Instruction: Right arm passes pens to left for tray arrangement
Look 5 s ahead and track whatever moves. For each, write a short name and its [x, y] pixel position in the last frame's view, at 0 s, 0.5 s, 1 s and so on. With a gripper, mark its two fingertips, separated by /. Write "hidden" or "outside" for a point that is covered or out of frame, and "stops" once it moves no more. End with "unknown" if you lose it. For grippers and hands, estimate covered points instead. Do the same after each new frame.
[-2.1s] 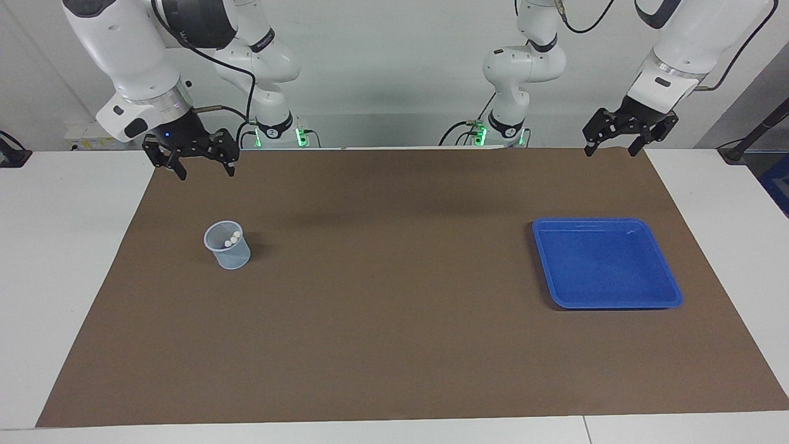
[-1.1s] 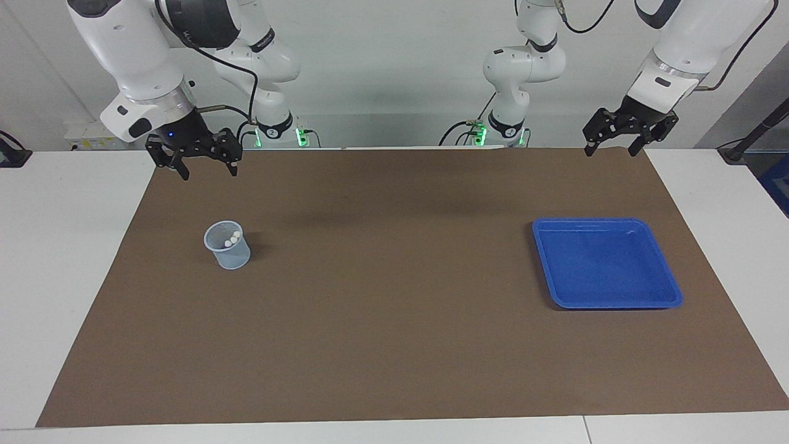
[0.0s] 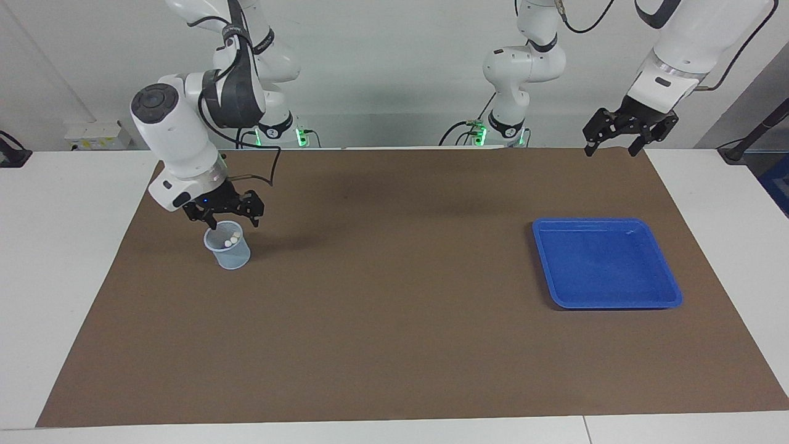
yellow pen: [231, 249] [231, 249] [231, 249] [231, 249] [231, 249] [231, 249] [231, 249] [230, 247] [228, 239] [227, 208] [261, 189]
robot's left gripper: [590, 153]/[631, 152] [591, 153]/[631, 152] [598, 153]/[638, 152] [597, 153]/[637, 153] [594, 154]/[634, 154] [594, 155]/[634, 155] [601, 164]/[641, 164] [592, 178]/[631, 176] [571, 190]/[605, 190] [531, 199]/[559, 202] [505, 188]/[519, 195]
robot's right gripper: [216, 227]/[255, 225] [226, 232]/[262, 232] [224, 232]/[253, 232] [227, 232]/[250, 233] [222, 236]/[246, 237] [223, 237]/[242, 237] [224, 236]/[238, 237] [220, 236]/[228, 236] [216, 220]/[224, 219] [215, 193]/[223, 192] [254, 178]/[263, 176]

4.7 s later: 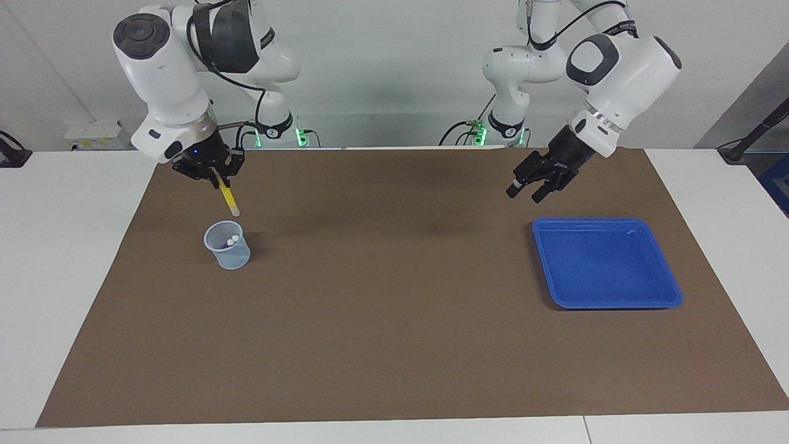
yellow pen: [227, 194] [282, 186] [356, 187] [397, 186] [430, 190] [445, 195] [446, 195] [444, 194] [444, 194] [458, 195] [488, 194]
robot's left gripper: [512, 196]/[536, 201] [504, 189]/[513, 196] [497, 198]/[489, 204] [488, 199]/[473, 203] [457, 193]/[442, 195] [445, 196]/[438, 197] [444, 197]/[441, 198] [439, 196]/[437, 197] [438, 197]/[436, 198] [456, 198]/[455, 199] [487, 195]/[487, 196]
robot's right gripper: [218, 186]/[227, 185] [271, 178]/[278, 176] [346, 175]/[353, 173] [392, 170]/[398, 170] [425, 170]/[430, 170] [433, 178]/[438, 178] [433, 179]/[438, 179] [425, 178]/[439, 178] [353, 177]/[387, 176] [282, 195]/[322, 189] [237, 215]/[276, 210]

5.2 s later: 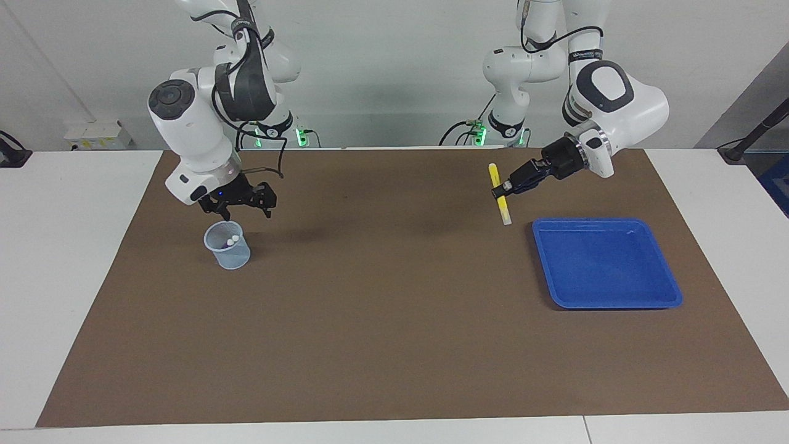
yellow pen: [499, 194] [513, 200] [527, 203] [564, 216] [579, 230] [585, 254] [577, 265] [574, 269] stops
robot's left gripper: [495, 195]/[495, 197] [506, 202]/[507, 204] [537, 207]/[540, 209] [561, 216]/[566, 217] [582, 236]/[587, 236] [581, 257]/[586, 257] [571, 268]/[577, 268] [571, 272]/[576, 272] [566, 271]/[583, 271] [567, 271]/[587, 271] [572, 274]/[590, 273]
robot's right gripper: [230, 219]/[268, 215] [223, 231]/[260, 232] [217, 235]/[251, 238] [222, 233]/[248, 235] [224, 235]/[248, 238] [228, 237]/[239, 238] [220, 237]/[237, 239] [209, 239]/[232, 241] [213, 240]/[228, 241] [202, 241]/[232, 243] [211, 247]/[238, 248]

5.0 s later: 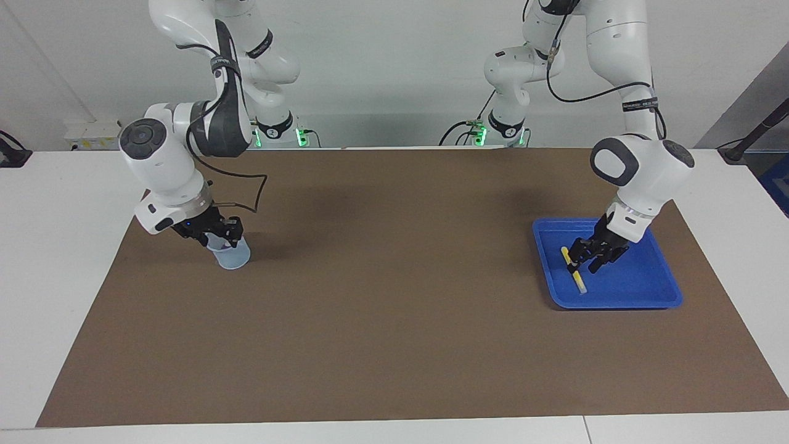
purple pen: [231, 250] [231, 250] [231, 250] [231, 250] [231, 246] [223, 227] [220, 201] [254, 196] [340, 202] [398, 207] [435, 209]
robot's left gripper: [572, 274]/[591, 273] [558, 272]/[572, 272] [548, 265]/[555, 264] [533, 250]/[534, 250] [525, 239]/[519, 240] [515, 231]/[510, 233] [496, 219]/[491, 226] [490, 207]/[486, 216] [487, 202]/[482, 211] [475, 193]/[471, 203] [428, 185]/[426, 195]
robot's right gripper: [210, 246]/[237, 247] [219, 248]/[246, 248] [223, 245]/[239, 246] [224, 243]/[235, 244] [224, 234]/[232, 234] [206, 218]/[214, 217] [208, 192]/[217, 191] [256, 187]/[264, 185] [332, 191]/[339, 190] [393, 192]/[398, 192] [437, 193]/[441, 194]

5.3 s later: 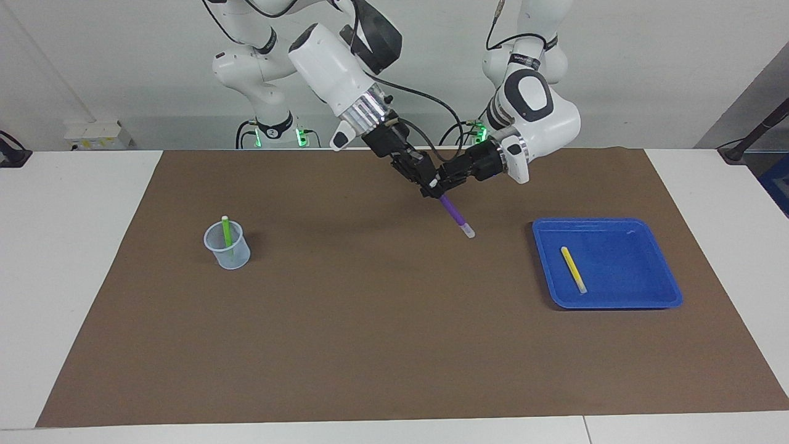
purple pen: [451, 210] [449, 212] [447, 213] [451, 208] [462, 200] [469, 198] [471, 201] [471, 201] [470, 201] [475, 205] [494, 206]
robot's left gripper: [423, 185]/[422, 194] [448, 186]/[443, 195] [479, 185]/[469, 195] [480, 190]/[471, 199] [472, 196]/[464, 204] [464, 202]/[461, 205] [464, 202]/[462, 204] [463, 202]/[461, 204] [463, 203]/[461, 204] [466, 208]/[466, 210] [481, 209]/[483, 210]
robot's right gripper: [437, 195]/[441, 196] [440, 193]/[444, 194] [433, 200]/[437, 201] [443, 191]/[448, 191] [454, 182]/[458, 182] [454, 182]/[459, 182] [454, 181]/[459, 182] [444, 180]/[457, 182] [373, 183]/[401, 183] [306, 200]/[343, 198] [234, 222]/[275, 213]

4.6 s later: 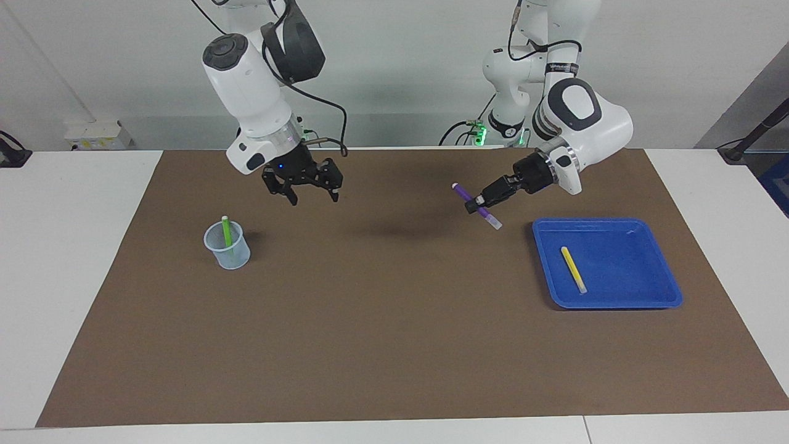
purple pen: [477, 206] [499, 206] [534, 204] [571, 206] [614, 212] [625, 226] [623, 242] [621, 253] [615, 262] stops
green pen: [228, 241] [228, 241] [228, 241] [228, 241] [227, 241] [227, 241] [227, 241] [227, 240] [227, 240] [228, 225] [237, 203]
robot's left gripper: [469, 210]/[469, 211] [488, 209]/[490, 210] [521, 208]/[526, 209] [561, 209]/[566, 209] [605, 215]/[611, 216] [615, 229]/[622, 229] [613, 246]/[619, 245] [612, 259]/[618, 259] [606, 270]/[612, 269] stops
robot's right gripper: [288, 206]/[327, 201] [231, 221]/[271, 213] [204, 219]/[235, 213] [209, 226]/[236, 220] [203, 223]/[226, 220] [209, 221]/[231, 219] [210, 221]/[230, 220] [215, 221]/[227, 220] [218, 221]/[225, 220] [222, 211]/[229, 210] [229, 178]/[237, 176]

